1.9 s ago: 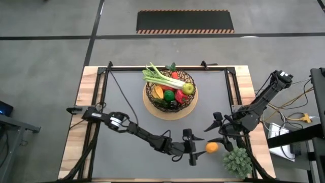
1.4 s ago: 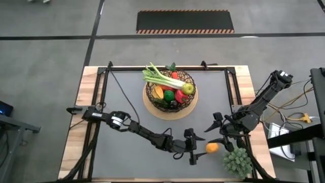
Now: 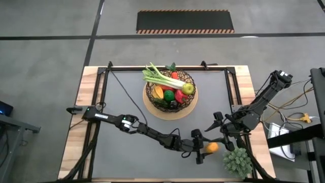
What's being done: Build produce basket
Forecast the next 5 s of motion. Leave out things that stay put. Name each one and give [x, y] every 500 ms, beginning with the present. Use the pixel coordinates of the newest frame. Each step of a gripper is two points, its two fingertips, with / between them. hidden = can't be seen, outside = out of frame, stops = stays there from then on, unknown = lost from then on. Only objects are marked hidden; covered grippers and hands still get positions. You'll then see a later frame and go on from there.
small orange fruit: [212, 147] [212, 147] [212, 147] [211, 145] [203, 140] [182, 118] [169, 102] [165, 101] [165, 101] [165, 101] [166, 104]
robot's left gripper: [210, 141]/[212, 152] [210, 141]/[211, 152] [210, 142]/[211, 150] [210, 142]/[211, 149] [202, 140]/[203, 147] [182, 117]/[182, 124] [160, 90]/[163, 96] [160, 90]/[162, 97] [160, 90]/[163, 98] [158, 98]/[160, 108] [146, 119]/[146, 130]
robot's right gripper: [209, 142]/[205, 133] [209, 142]/[206, 133] [209, 142]/[205, 133] [209, 142]/[205, 133] [210, 142]/[207, 133] [213, 144]/[209, 135] [213, 144]/[209, 135] [213, 144]/[209, 135] [213, 144]/[209, 135] [211, 143]/[207, 134] [198, 124]/[198, 116]

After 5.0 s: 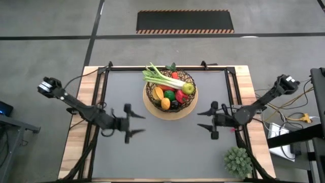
robot's left gripper: [146, 119]/[146, 130] [130, 99]/[131, 106] [123, 99]/[124, 103] stops
robot's right gripper: [198, 124]/[198, 116] [188, 104]/[189, 96] [198, 102]/[199, 94] [206, 102]/[207, 94] [206, 106]/[205, 99] [204, 112]/[204, 104] stops

